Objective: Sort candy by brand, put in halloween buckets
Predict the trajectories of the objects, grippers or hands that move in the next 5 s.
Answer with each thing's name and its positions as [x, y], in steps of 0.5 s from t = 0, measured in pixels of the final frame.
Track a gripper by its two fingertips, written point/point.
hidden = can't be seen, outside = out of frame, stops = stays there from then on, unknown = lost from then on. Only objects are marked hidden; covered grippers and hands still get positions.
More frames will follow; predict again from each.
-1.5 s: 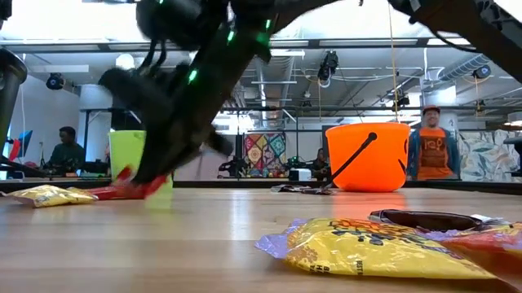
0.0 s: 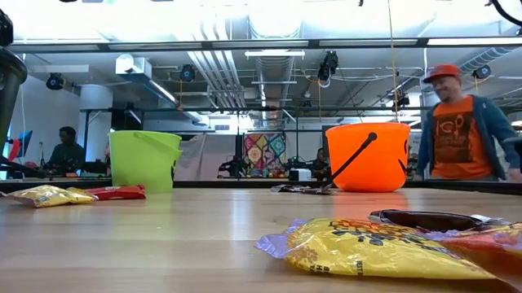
dark brown chocolate bar: [435, 221] [435, 221] [435, 221] [435, 221] [435, 221] [435, 221] [435, 221] [431, 217] [427, 213] [346, 157] [291, 89]
robot's left gripper: outside outside outside outside outside outside [9, 4]/outside outside [73, 1]/outside [77, 1]/outside [85, 2]/outside
robot's right gripper: outside outside outside outside outside outside outside/[272, 28] outside/[492, 163] [450, 220]/[434, 219] [376, 199]/[376, 199] [280, 74]/[282, 76]

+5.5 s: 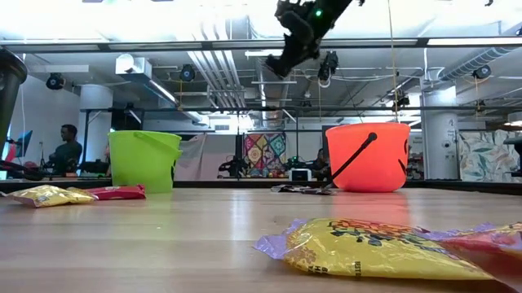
dark brown chocolate bar: [277, 67] [271, 77] [233, 44] [233, 39] [230, 40] [228, 40] [204, 63] [162, 98] hidden hidden hidden
robot's left gripper: outside [142, 0]/outside [194, 9]/[198, 0] [216, 32]/[216, 22] [235, 35]/[234, 26] [236, 28]/[236, 27] [216, 56]/[216, 56] [149, 105]/[149, 105] [157, 120]/[160, 119] [174, 74]/[177, 67] [168, 6]/outside
robot's right gripper: [279, 75]/[279, 75] [267, 81]/[267, 81] [233, 48]/[233, 50] [234, 35]/[234, 36] [229, 43]/[229, 45] [227, 44]/[228, 45] [230, 50]/[232, 56] [232, 53]/[234, 60] [235, 60]/[237, 68] [257, 85]/[261, 91] [334, 147]/[339, 147]

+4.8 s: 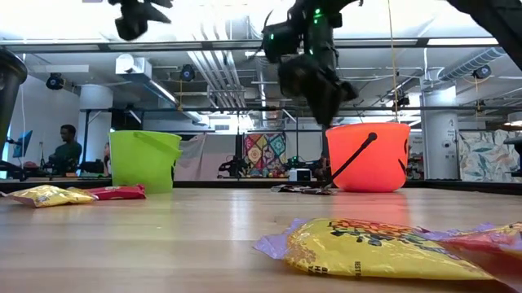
dark brown chocolate bar: [317, 191] [317, 191] [317, 191] [317, 191] [317, 191] [317, 191] [313, 193] [296, 198] [296, 198] [292, 198] [286, 198]
robot's left gripper: [172, 22]/[172, 12] outside outside outside outside outside outside outside outside outside outside
robot's right gripper: [320, 122]/[326, 125] [325, 148]/[329, 147] [304, 167]/[305, 167] [297, 162]/[298, 162] [320, 175]/[320, 175] [322, 183]/[323, 183] [319, 194]/[319, 194] [283, 150]/[283, 150] [292, 166]/[293, 166] [304, 196]/[308, 193] [288, 170]/[293, 170]

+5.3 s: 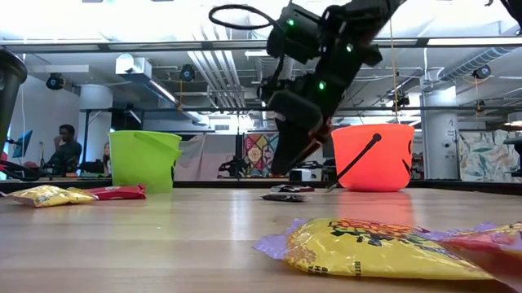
robot's left gripper: outside outside outside [178, 2]/outside [212, 49]/[208, 45] [259, 141]/[259, 141] [264, 183]/[264, 183] [264, 199]/[264, 199] [267, 199]/[267, 199] stops
robot's right gripper: [277, 171]/[283, 171] [288, 197]/[296, 197] [301, 219]/[302, 219] [291, 174]/[291, 174] [325, 149]/[325, 149] [334, 153]/[340, 156] [300, 171]/[325, 191] [294, 181]/[322, 203] [295, 183]/[319, 202] [301, 192]/[311, 200] [300, 189]/[321, 205]

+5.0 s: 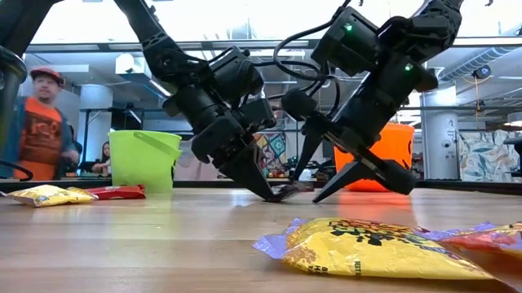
dark brown chocolate bar: [287, 193] [287, 193] [287, 193] [280, 170] [272, 147] [258, 119] [240, 90] [227, 77] [219, 74] [211, 71] [177, 93]
robot's left gripper: [270, 199]/[270, 199] [265, 203]/[265, 203] [266, 202]/[266, 202] [268, 193]/[268, 193] [251, 123]/[251, 123] [218, 43]/[218, 43] [210, 42]/[210, 41] [212, 66]/[212, 54] [214, 51]/[214, 46] [213, 52]/[213, 52] [152, 98]/[152, 98]
robot's right gripper: [300, 189]/[321, 205] [305, 170]/[336, 193] [282, 186]/[305, 207] [294, 195]/[296, 197] [291, 151]/[292, 152] [269, 108]/[270, 109] [244, 91]/[244, 91] [232, 60]/[232, 61] [226, 54]/[226, 55] [225, 54]/[226, 61] [238, 80]/[243, 90]

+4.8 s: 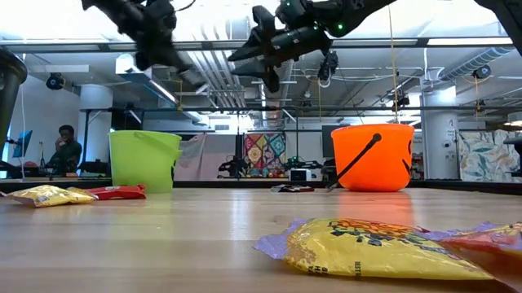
dark brown chocolate bar: [193, 79] [152, 114] hidden hidden hidden hidden hidden hidden hidden hidden hidden
dark brown chocolate bar: [288, 188] [288, 188] [288, 188] [288, 188] [280, 189] [273, 190] [275, 190] [261, 145] [243, 89] [225, 54] [219, 47]
robot's left gripper: [187, 68]/[187, 68] [145, 122]/[145, 122] [145, 134]/[146, 133] [150, 114]/[153, 112] [162, 63]/[165, 62] [164, 43]/[166, 40] [152, 26]/[154, 23] [154, 41]/[156, 38] [168, 46]/[167, 40] [208, 41]/[205, 27] [220, 52]/[216, 36]
robot's right gripper: [229, 60]/[231, 71] [246, 90]/[252, 100] [267, 139]/[277, 145] [288, 179]/[298, 180] [276, 181]/[283, 183] [268, 166]/[265, 168] [283, 199]/[274, 197] [274, 200]/[273, 200] [255, 108]/[255, 109] [227, 51]/[226, 52] [223, 45]/[222, 46]

